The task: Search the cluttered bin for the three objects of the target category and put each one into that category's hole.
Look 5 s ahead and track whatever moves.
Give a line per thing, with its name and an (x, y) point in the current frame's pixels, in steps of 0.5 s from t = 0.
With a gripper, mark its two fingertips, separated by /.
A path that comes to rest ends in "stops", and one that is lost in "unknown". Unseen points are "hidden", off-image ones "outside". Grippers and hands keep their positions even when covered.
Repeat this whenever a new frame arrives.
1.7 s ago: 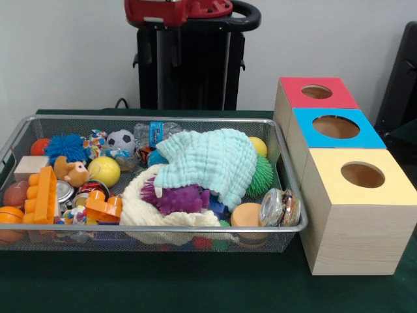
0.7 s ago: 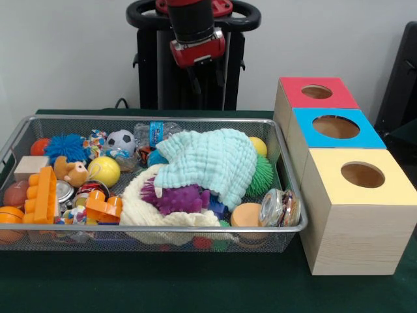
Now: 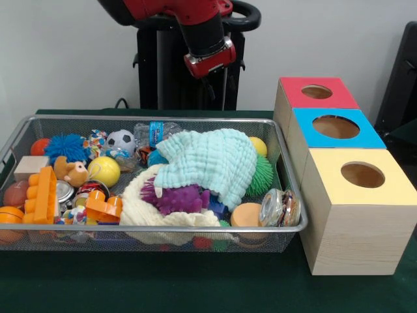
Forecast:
gripper: (230, 89)/(214, 97) (218, 95)/(202, 102) (191, 98)/(174, 101) (174, 94)/(156, 94) (168, 94)/(150, 92) (161, 104)/(143, 101) (155, 134)/(137, 131) (152, 135)/(134, 132) (151, 125)/(133, 122) (149, 102)/(130, 98) (152, 99)/(133, 94)

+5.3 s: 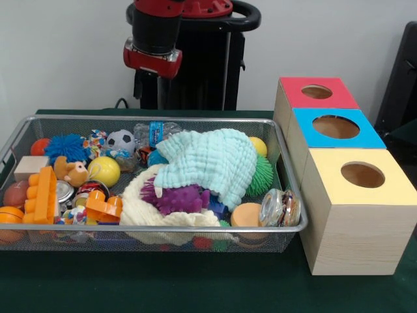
crushed clear plastic bottle: (121, 158) (121, 158) (121, 158) (109, 166) (112, 165) (113, 165) (113, 165) (112, 170) stops
light blue cloth: (210, 164) (210, 164) (210, 164) (210, 164) (210, 164) (210, 164) (210, 164) (211, 164) (215, 164) (223, 164) (224, 164)
yellow ball with string: (104, 172) (104, 172) (104, 172) (91, 171) stops
brown plush toy: (71, 171) (71, 171) (71, 171) (63, 167) stops
gripper: (157, 102)/(138, 97) (161, 122)/(140, 116) (157, 146)/(137, 141) (134, 163)/(113, 157) (131, 164)/(110, 159) (135, 159)/(114, 154) (143, 151)/(123, 146) (139, 171)/(118, 167) (167, 178)/(145, 179) (189, 176)/(168, 182) (196, 158)/(175, 165)

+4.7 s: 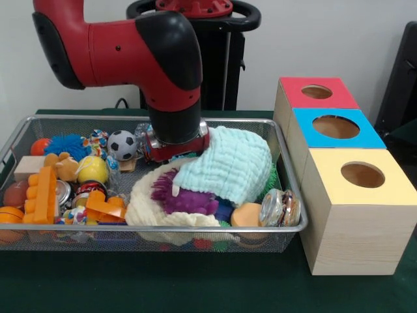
gripper: (193, 174)/(173, 181) (192, 139)/(170, 146) (188, 100)/(163, 106) (174, 115)/(150, 121) (162, 136)/(139, 142) (153, 139)/(130, 145) (145, 145)/(121, 151) (140, 159)/(114, 165) (142, 174)/(114, 179) (116, 152)/(90, 157) (65, 100)/(40, 103)

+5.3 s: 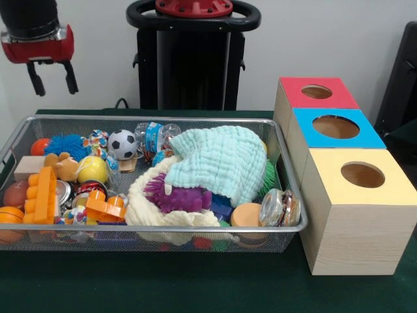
gripper: (67, 93)/(42, 95) (111, 95)/(87, 99) (130, 105)/(108, 110) (135, 113)/(114, 119) (138, 116)/(117, 122) (133, 117)/(112, 123) (126, 129)/(104, 134) (130, 153)/(107, 159) (130, 167)/(105, 172) (112, 165)/(87, 170) (93, 161)/(67, 165)

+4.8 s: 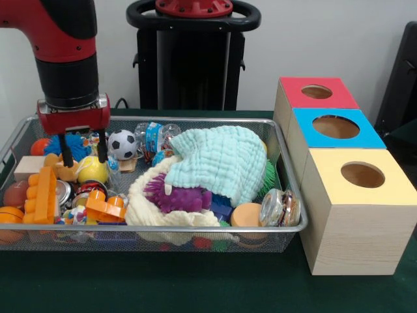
crushed clear plastic bottle: (112, 171) (112, 171) (112, 171) (112, 171) (113, 172) (122, 177) (124, 180) stops
gripper: (93, 161)/(68, 165) (97, 160)/(72, 164) (105, 154)/(82, 157) (106, 152)/(82, 156) (112, 151)/(90, 154) (121, 154)/(99, 158) (112, 151)/(90, 154) (110, 149)/(88, 152) (132, 154)/(110, 157) (141, 157)/(119, 159) (137, 158)/(116, 160)

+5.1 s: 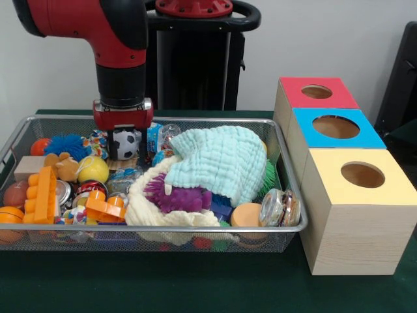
crushed clear plastic bottle: (124, 180) (124, 180) (126, 184) (128, 184) (126, 184) (126, 184) (125, 184) (126, 177) (132, 147) (128, 142) (127, 141)
clear bottle with blue label: (158, 137) (158, 137) (158, 137) (158, 137) (158, 137) (158, 137) (158, 137) (158, 137) (162, 130) (158, 136) (158, 137)
gripper: (138, 158)/(116, 160) (136, 161)/(115, 162) (141, 173)/(120, 174) (148, 178)/(126, 178) (147, 177)/(125, 177) (142, 176)/(127, 175) (141, 176)/(126, 176) (140, 170)/(127, 169) (144, 141)/(144, 141) (142, 124)/(142, 124) (139, 123)/(139, 123)

